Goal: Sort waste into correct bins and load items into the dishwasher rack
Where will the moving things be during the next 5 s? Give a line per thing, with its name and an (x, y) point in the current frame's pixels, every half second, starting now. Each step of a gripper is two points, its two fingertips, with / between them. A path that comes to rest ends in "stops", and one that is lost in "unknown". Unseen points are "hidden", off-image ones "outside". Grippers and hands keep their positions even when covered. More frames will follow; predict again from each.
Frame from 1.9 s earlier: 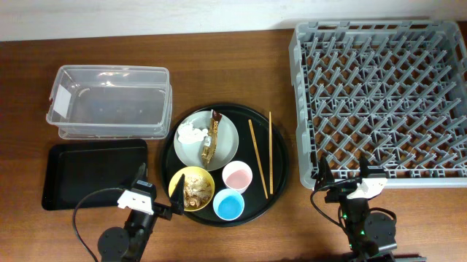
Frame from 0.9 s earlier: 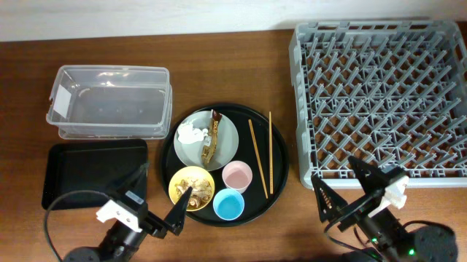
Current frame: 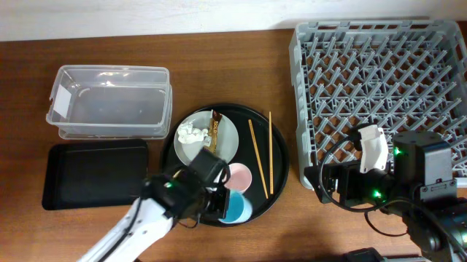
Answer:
blue cup: (235, 207) (239, 186) (286, 170) (333, 154) (352, 148) (352, 148) hidden (352, 148) stops
pink cup: (236, 178) (236, 178) (236, 178) (236, 178) (234, 180) (247, 178) (328, 149) (403, 141) (392, 144) stops
yellow bowl: (191, 188) (191, 188) (191, 188) (191, 188) (191, 188) (191, 188) (191, 188) (191, 188) (191, 188) (146, 171) (126, 151)
food scraps: hidden (194, 191) (194, 191) (194, 191) (194, 191) (194, 191) (194, 191) (194, 191) (194, 191) (147, 175) (125, 168)
robot's left gripper: (222, 203)/(222, 203) (232, 173)/(232, 173) (184, 169)/(216, 169) (178, 174)/(211, 172) (223, 176)/(231, 177) (258, 168)/(258, 168) (244, 154)/(259, 168) (239, 157)/(257, 168) (205, 171)/(224, 174) (193, 169)/(193, 169) (118, 134)/(118, 134)
robot's right gripper: (307, 171)/(342, 166) (260, 202)/(259, 170) (343, 149)/(361, 150) (340, 146)/(364, 156) (344, 149)/(376, 153) (264, 188)/(271, 161) (314, 155)/(326, 152) (400, 132)/(410, 147) (342, 149)/(372, 150) (334, 162)/(363, 161) (334, 161)/(363, 161)

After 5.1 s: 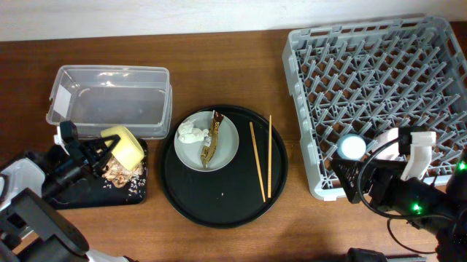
yellow bowl: (124, 147) (173, 177) (207, 201) (207, 200) (207, 200) (207, 200) (207, 200) (207, 200) (207, 200) (213, 193) (283, 141)
gold wrapper: (212, 139) (212, 139) (212, 139) hidden hidden (151, 103) stops
crumpled white tissue: (191, 133) (191, 133) (191, 133) (191, 133) (178, 129) (144, 120) hidden (131, 116) stops
robot's left gripper: (118, 135)/(118, 135) (191, 174)/(191, 174) (197, 135)/(223, 137) (204, 132)/(204, 132) (181, 117)/(204, 115) (135, 83)/(136, 83) (127, 132)/(180, 141) (115, 170)/(163, 181) (152, 163)/(189, 178) stops
robot's right gripper: (334, 162)/(363, 161) (333, 162)/(362, 162) (334, 162)/(363, 162) (334, 162)/(363, 162) (332, 167)/(361, 168) (332, 167)/(361, 168) (342, 164)/(380, 167) (342, 165)/(380, 167) (331, 160)/(363, 157) (221, 199)/(241, 194) (360, 106)/(360, 107)

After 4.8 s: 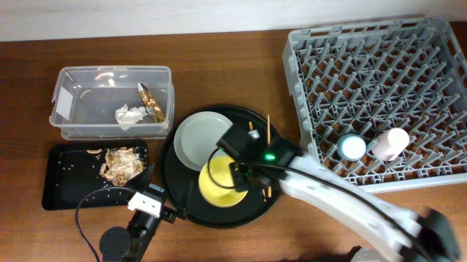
yellow bowl: (223, 182) (371, 79) (336, 98) stops
grey plate: (207, 141) (207, 141) (207, 141) (205, 164) (365, 84) (381, 80) (378, 84) stops
wooden chopstick: (269, 156) (269, 156) (269, 156) (269, 154) (269, 154) (269, 154) (269, 154) (269, 154) (269, 154) (286, 123) (309, 109)
wooden chopstick: (258, 162) (258, 162) (258, 162) (258, 159) (258, 159) (258, 159) (258, 159) (258, 159) (258, 159) (246, 163) (234, 167)
robot's right gripper: (247, 177)/(247, 177) (383, 81)/(384, 81) (275, 116)/(299, 99) (237, 164)/(238, 164) (420, 71)/(420, 71) (257, 129)/(296, 107) (292, 151)/(332, 125) (295, 182)/(327, 162) (252, 135)/(279, 135) (268, 155)/(272, 155) (316, 109)/(330, 109)

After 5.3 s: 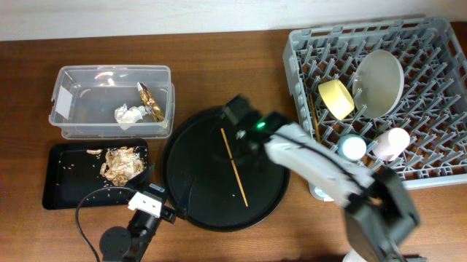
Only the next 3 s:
wooden chopstick: (234, 167) (326, 96) (317, 128) stops
robot's right gripper: (238, 154)/(253, 150) (315, 105)/(315, 105) (329, 173)/(374, 153) (318, 171)/(354, 165) (315, 163)/(351, 156) stops

